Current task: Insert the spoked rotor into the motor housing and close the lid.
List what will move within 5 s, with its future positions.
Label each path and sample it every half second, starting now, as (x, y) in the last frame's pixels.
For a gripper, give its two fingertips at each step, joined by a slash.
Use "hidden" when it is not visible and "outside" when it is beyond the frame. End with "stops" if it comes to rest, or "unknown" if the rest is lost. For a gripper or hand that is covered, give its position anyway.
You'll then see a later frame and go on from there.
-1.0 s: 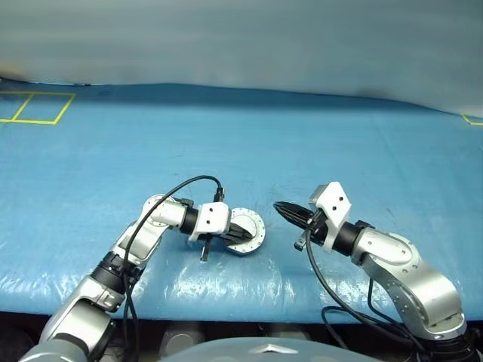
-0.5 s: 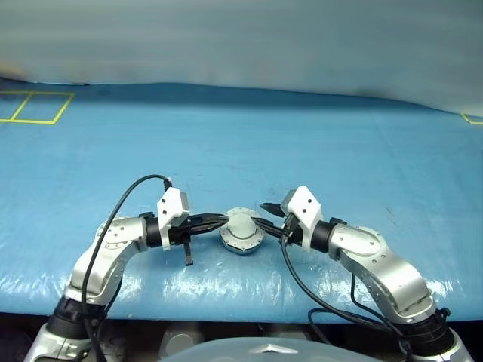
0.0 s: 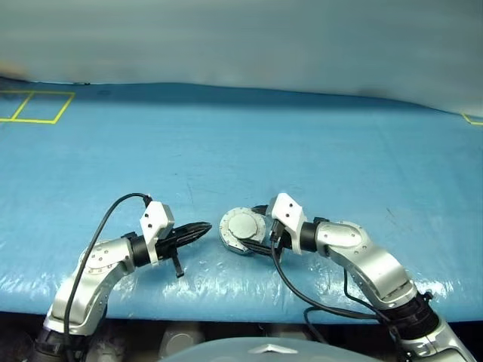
round silver lid: (242, 228) (240, 227) (240, 227) (240, 227) (241, 227) (241, 228) (239, 228) (239, 229) (240, 230) (235, 229) (229, 225)
silver motor housing: (242, 232) (240, 231) (241, 231) (241, 231) (241, 231) (242, 232) (240, 232) (239, 233) (240, 234) (236, 232) (230, 228)
left gripper: (211, 224)/(211, 227) (211, 220)/(211, 223) (219, 219)/(219, 222) (224, 223)/(224, 226) (225, 223)/(225, 226) (225, 221)/(225, 224) (224, 221)/(224, 224) (223, 221)/(223, 224) (223, 222)/(223, 225) (219, 220)/(220, 223) (213, 216)/(214, 219)
right gripper: (239, 239)/(249, 210) (235, 238)/(245, 212) (235, 239)/(244, 213) (235, 239)/(244, 213) (238, 224)/(253, 200) (244, 207)/(262, 191) (248, 221)/(255, 224) (244, 227)/(249, 234) (250, 225)/(253, 232) (247, 221)/(250, 228) (239, 212)/(242, 220)

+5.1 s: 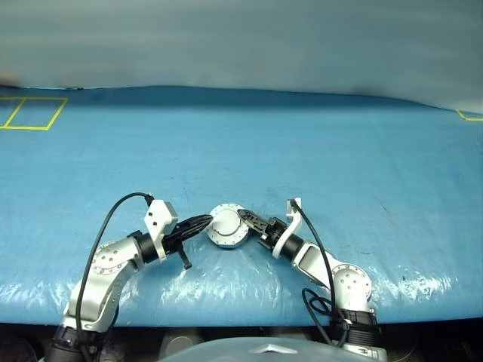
round silver lid: (228, 224) (231, 211) (229, 192) (213, 190) (210, 194) (208, 195) (204, 197) (196, 192) (176, 186) (160, 181) (156, 182)
silver motor housing: (229, 227) (231, 215) (229, 195) (214, 191) (211, 195) (209, 195) (205, 198) (196, 194) (177, 189) (161, 184) (157, 186)
left gripper: (212, 216)/(213, 219) (200, 193)/(202, 195) (183, 193)/(198, 199) (200, 200)/(214, 198) (208, 197)/(217, 186) (206, 196)/(212, 184) (202, 198)/(207, 187) (193, 196)/(197, 185) (175, 190)/(178, 179) (162, 186)/(163, 173) (135, 178)/(155, 172)
right gripper: (237, 210)/(240, 219) (241, 199)/(243, 207) (240, 179)/(242, 189) (226, 175)/(229, 185) (222, 178)/(226, 188) (220, 178)/(225, 188) (217, 179)/(221, 189) (230, 176)/(239, 185) (242, 176)/(256, 183) (251, 176)/(269, 181) (252, 176)/(275, 175)

